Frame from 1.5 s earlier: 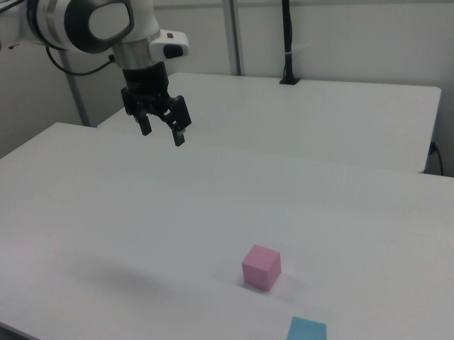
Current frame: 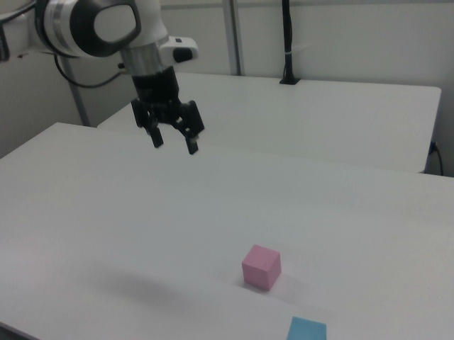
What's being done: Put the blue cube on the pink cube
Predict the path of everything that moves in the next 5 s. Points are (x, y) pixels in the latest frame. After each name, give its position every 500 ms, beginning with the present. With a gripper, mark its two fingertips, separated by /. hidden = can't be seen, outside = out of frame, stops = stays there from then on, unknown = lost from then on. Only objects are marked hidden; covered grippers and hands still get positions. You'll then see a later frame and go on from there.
blue cube: (306, 339) (306, 339) (306, 339) (305, 337) (297, 322) (290, 308) (278, 285) (266, 260) (257, 242) stops
gripper: (194, 154)/(162, 149) (268, 225)/(219, 221) (317, 311)/(267, 301) (323, 339)/(276, 325) outside/(284, 336) (310, 328)/(281, 319) (275, 247)/(251, 239) (270, 241)/(248, 233) (268, 247)/(247, 239) (275, 246)/(242, 236) (247, 203)/(219, 189)

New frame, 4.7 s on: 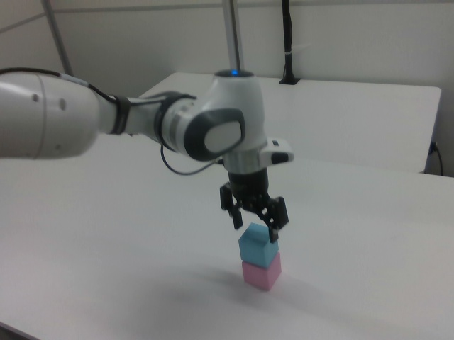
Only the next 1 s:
gripper: (272, 240)/(239, 228) (226, 181)/(198, 168) (180, 148)/(151, 138)

